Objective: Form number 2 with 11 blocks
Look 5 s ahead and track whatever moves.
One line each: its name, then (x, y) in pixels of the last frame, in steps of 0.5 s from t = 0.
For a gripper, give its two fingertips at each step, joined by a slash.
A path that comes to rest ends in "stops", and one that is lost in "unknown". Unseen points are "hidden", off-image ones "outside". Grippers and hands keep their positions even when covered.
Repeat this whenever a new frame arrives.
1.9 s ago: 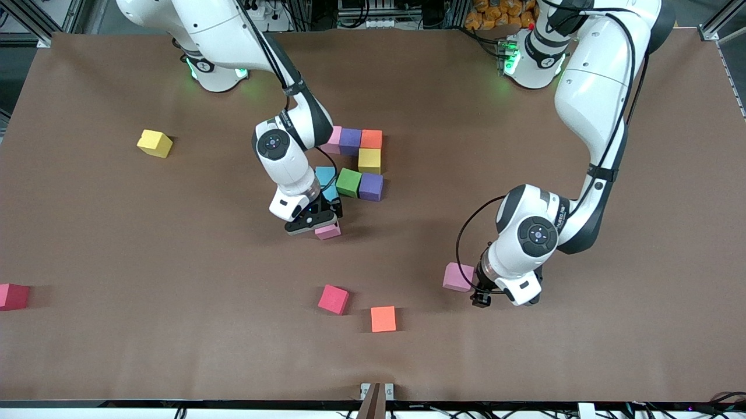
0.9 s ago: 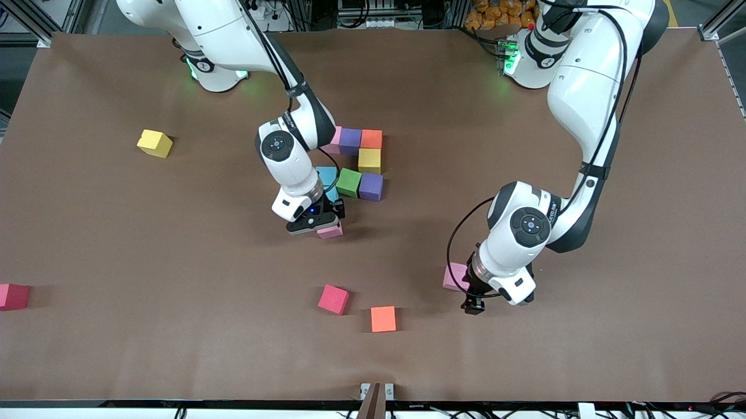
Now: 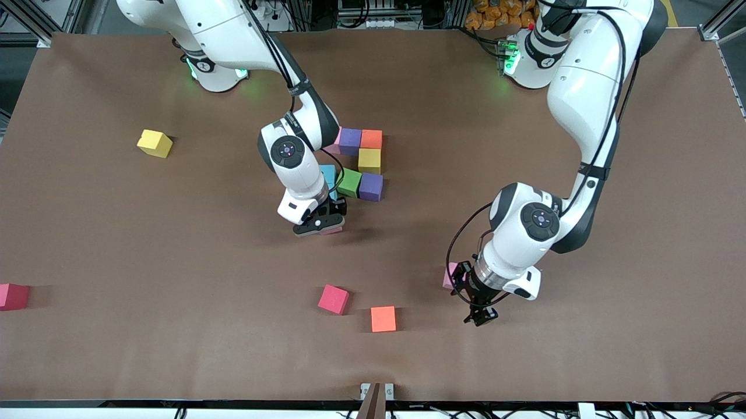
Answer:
robot's left gripper: (468, 318)/(456, 293) (457, 329)/(444, 304) (490, 333)/(476, 308) (501, 330)/(493, 303) (499, 320)/(497, 294) stops

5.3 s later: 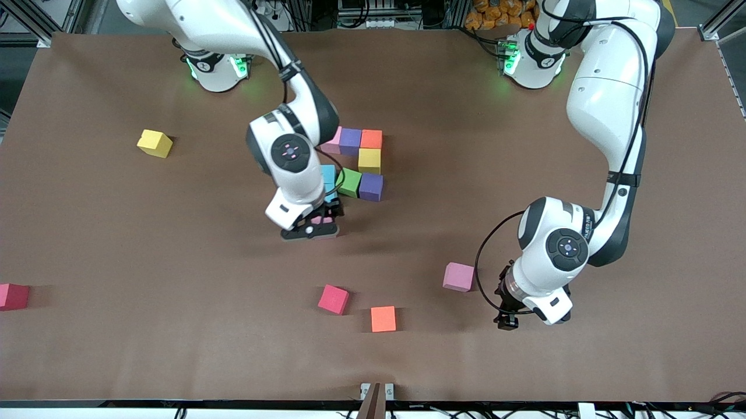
pink block: (458, 277) (458, 277) (458, 277) (458, 277) (458, 277) (459, 275) (459, 272) (454, 270) (433, 261) (402, 247) (374, 234)
robot's left gripper: (499, 319)/(499, 293) (510, 315)/(511, 288) (491, 288)/(495, 262) (472, 280)/(477, 255) (467, 285)/(472, 261) (464, 285)/(468, 260) (462, 280)/(465, 258) (461, 279)/(464, 259) (439, 271)/(441, 252) (405, 253)/(407, 234) (378, 241)/(379, 222)
robot's right gripper: (298, 224)/(331, 220) (251, 243)/(286, 240) (203, 259)/(239, 257) (163, 255)/(202, 254) (103, 222)/(147, 219) (87, 198)/(131, 197) (81, 198)/(125, 197) (80, 199)/(124, 198) stops

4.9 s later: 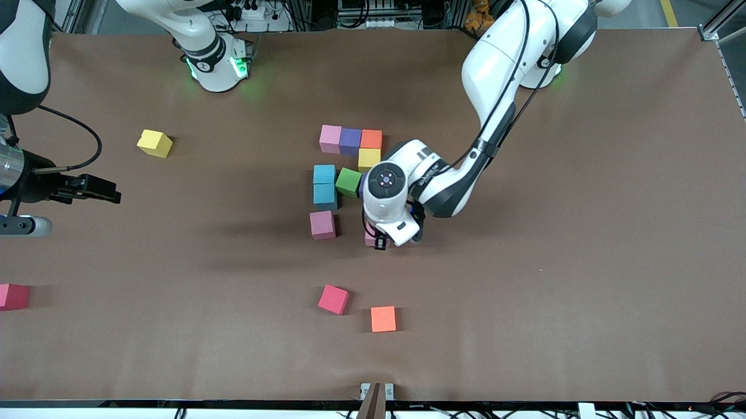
pink block: (378, 234) (361, 235) (354, 233) (352, 232) (350, 230) stops
robot's left gripper: (382, 240)/(384, 222) (366, 241)/(366, 223) (358, 238)/(358, 220) (356, 238)/(357, 220) (356, 236)/(356, 219) (354, 234)/(355, 216) (353, 233)/(353, 216) (353, 236)/(354, 215) (353, 237)/(353, 215) (352, 234)/(353, 212) (354, 231)/(355, 209)

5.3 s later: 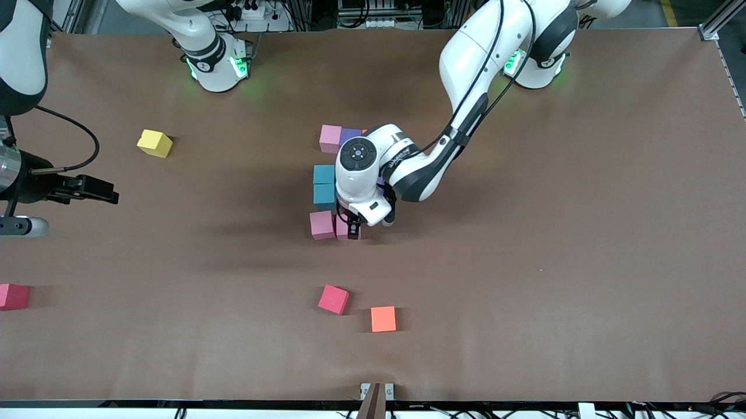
robot's left gripper: (355, 232)/(356, 210) (368, 247)/(368, 224) (403, 288)/(398, 264) (426, 304)/(420, 279) (454, 329)/(444, 304) (456, 343)/(445, 318) (458, 345)/(446, 321) (446, 331)/(435, 307) (433, 309)/(425, 285) (370, 269)/(367, 246) (375, 282)/(368, 260)

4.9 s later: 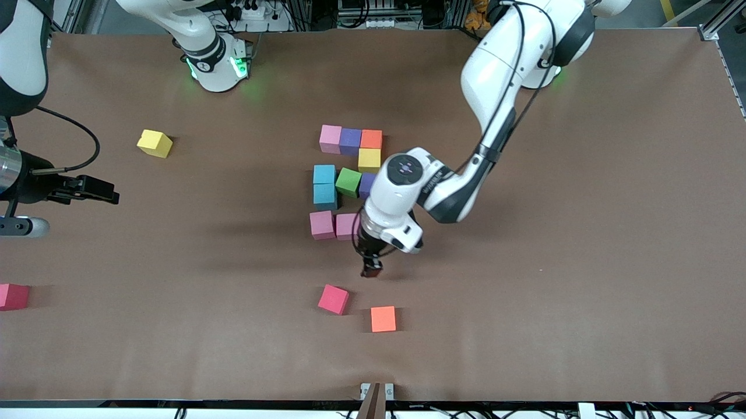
robot's left gripper: (366, 273)/(361, 250) (393, 296)/(380, 274) (412, 304)/(395, 284) (430, 319)/(412, 300) (411, 312)/(395, 293) (402, 311)/(387, 292) (399, 314)/(387, 294) (399, 315)/(388, 295) (393, 312)/(384, 291) (403, 320)/(394, 300) (404, 321)/(396, 300)
robot's right gripper: (73, 200)/(117, 200) (73, 200)/(117, 200) (73, 200)/(117, 200) (60, 200)/(103, 201) (37, 201)/(80, 205) (30, 202)/(73, 208) (30, 203)/(73, 209) (22, 205)/(63, 211) (7, 203)/(49, 211) (15, 205)/(57, 212) (67, 222)/(110, 223)

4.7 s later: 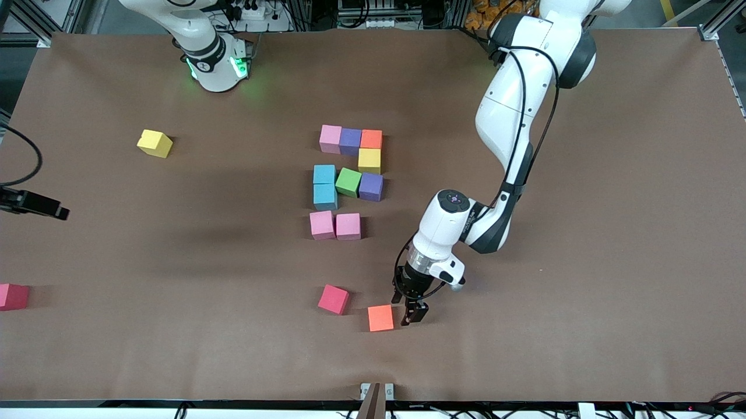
robot's left gripper: (406, 322)/(397, 301) (403, 320)/(395, 299) (427, 333)/(417, 312) (500, 343)/(485, 318) (586, 348)/(564, 323) (606, 334)/(581, 311) (632, 297)/(605, 277) (631, 262)/(605, 244) (631, 241)/(606, 222) (635, 222)/(612, 201) (640, 205)/(620, 182)
robot's right gripper: (25, 211)/(67, 216) (96, 226)/(140, 223) (151, 227)/(195, 218) (196, 246)/(237, 239) (258, 258)/(292, 265) (281, 271)/(311, 283) (296, 280)/(327, 292) (310, 300)/(341, 310) (310, 303)/(341, 312) (316, 299)/(346, 308) (315, 298)/(344, 307)

